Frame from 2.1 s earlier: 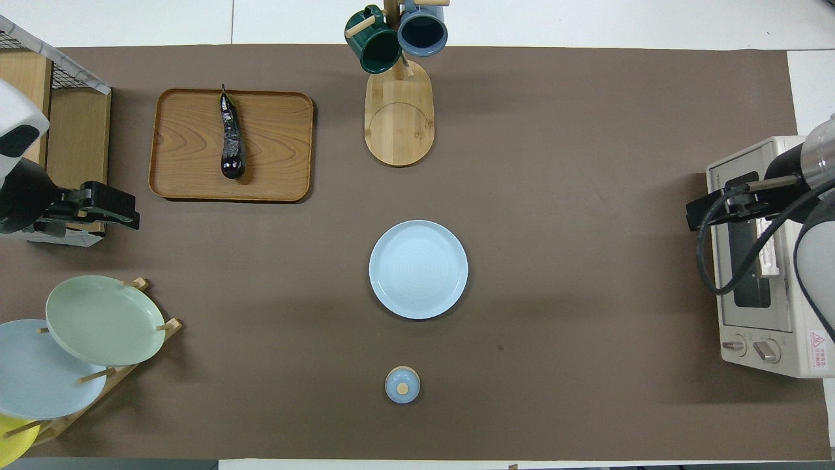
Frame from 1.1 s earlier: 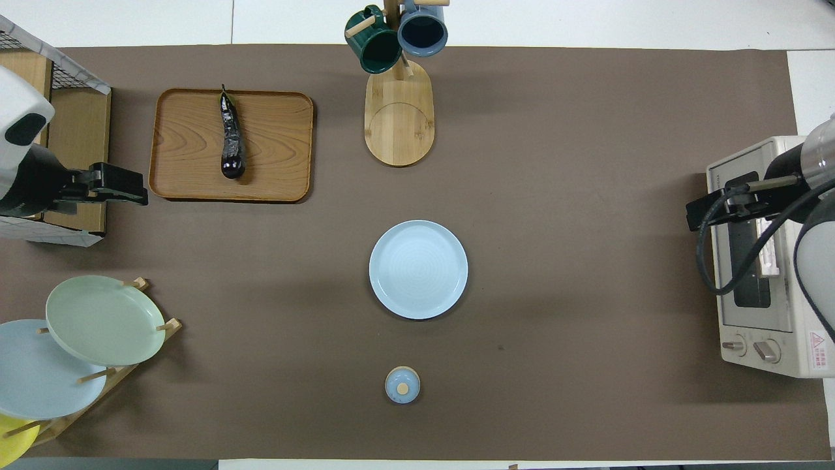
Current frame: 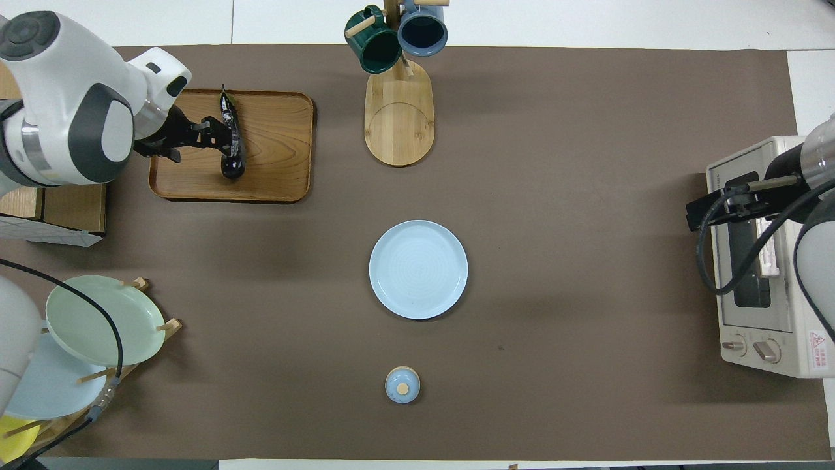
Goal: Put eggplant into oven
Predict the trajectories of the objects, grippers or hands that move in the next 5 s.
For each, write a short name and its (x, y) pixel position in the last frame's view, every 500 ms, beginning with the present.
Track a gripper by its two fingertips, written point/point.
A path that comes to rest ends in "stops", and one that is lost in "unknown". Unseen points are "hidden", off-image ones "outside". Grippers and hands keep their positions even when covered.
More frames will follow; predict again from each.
dark purple eggplant: (231, 136) (231, 136) (231, 136) (224, 126) (230, 143) (372, 229) (407, 252) (419, 261) stops
toaster oven door with glass window: (746, 236) (746, 236) (746, 236) (746, 236) (746, 236) (746, 236) (746, 236) (746, 236) (745, 236) (731, 238) (699, 241)
robot's left gripper: (227, 148)/(180, 154) (250, 154)/(206, 156) (250, 160)/(221, 161) (239, 150)/(218, 151) (269, 187)/(244, 191) (400, 257)/(376, 260) (431, 278)/(409, 280) (444, 286)/(423, 288) (441, 279)/(411, 281) (377, 243)/(325, 247) (248, 198)/(193, 203)
robot's right gripper: (766, 212)/(694, 222) (766, 212)/(694, 222) (766, 212)/(694, 222) (766, 212)/(695, 222) (748, 205)/(694, 212) (743, 218)/(742, 218) (760, 219)/(759, 219) (760, 220)/(760, 220) (755, 221)/(755, 221) (734, 221)/(733, 221) (660, 223)/(660, 223)

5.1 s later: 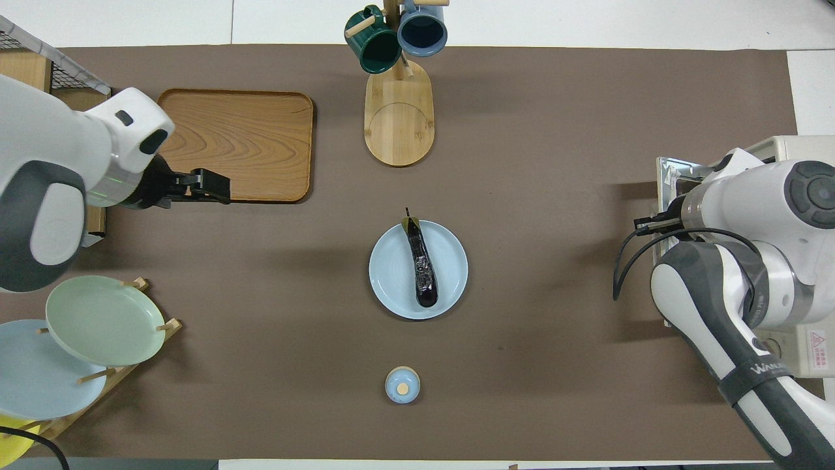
dark purple eggplant: (420, 262) (420, 262) (420, 262) (420, 262) (420, 262) (420, 262) (420, 262) (422, 262) (439, 251) (509, 217) (626, 216)
light blue plate: (417, 269) (417, 269) (417, 269) (417, 269) (417, 269) (417, 269) (417, 269) (419, 268) (435, 259) (506, 224) (621, 221)
robot's left gripper: (223, 194)/(167, 199) (158, 195)/(94, 197) (132, 223)/(61, 224) (140, 215)/(71, 215) (136, 214)/(66, 215) stops
robot's right gripper: (652, 224)/(651, 224) (626, 229)/(625, 229) (611, 230)/(611, 230) (488, 255)/(458, 253) (374, 286)/(342, 284) (371, 284)/(342, 283) (385, 267)/(356, 270) (380, 273)/(369, 275) (389, 270)/(388, 271) (474, 220)/(473, 220) (592, 223)/(591, 223)

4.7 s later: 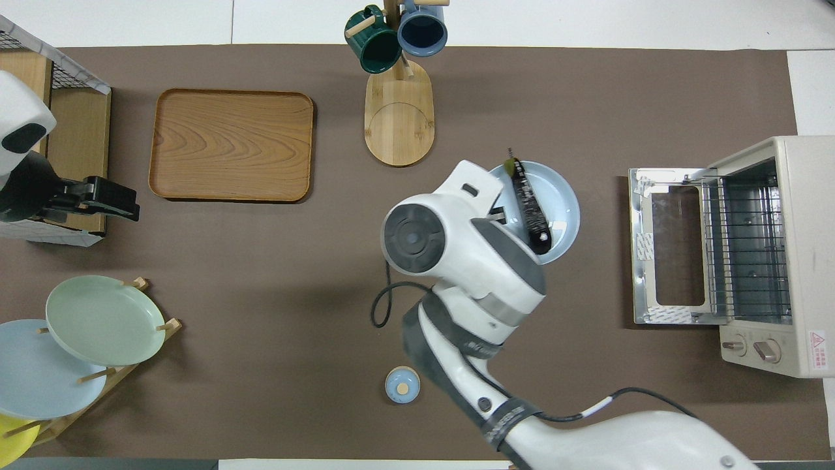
dark purple eggplant: (530, 206) (667, 220) (712, 236) (735, 236) (749, 235) (746, 238) hidden hidden (753, 239) stops
light blue plate: (527, 213) (662, 225) (705, 240) (726, 240) (742, 239) (740, 241) hidden hidden (745, 243) stops
robot's right gripper: (522, 212)/(520, 212) (614, 226)/(613, 226) (660, 249)/(659, 250) (691, 253)/(690, 253) (702, 253)/(698, 254) (696, 249)/(682, 253) (632, 232)/(631, 233) (616, 239)/(616, 239) (622, 245)/(622, 245) (628, 245)/(628, 245) (634, 244)/(633, 244)

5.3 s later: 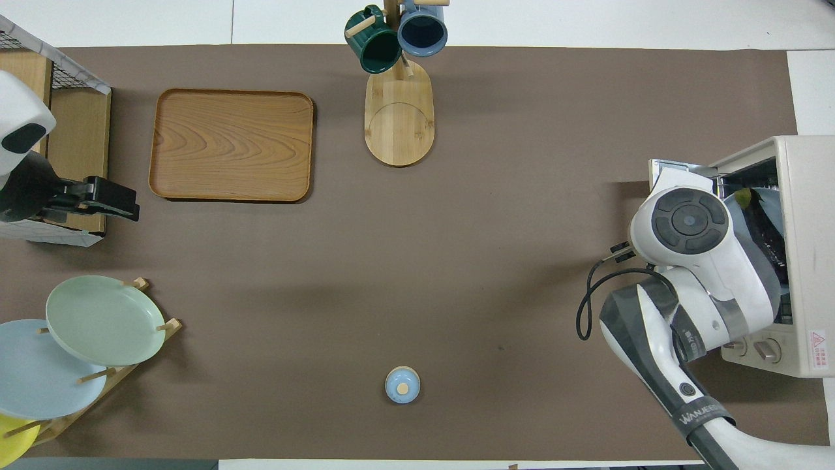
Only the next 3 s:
toaster oven door with glass window: (688, 243) (703, 240) (728, 237) (746, 236) stops
robot's right gripper: (649, 241)/(648, 241) (694, 235)/(693, 235) (771, 232)/(770, 232) (766, 228)/(757, 232) (732, 228)/(703, 236) (768, 217)/(702, 233) (785, 214)/(714, 227)

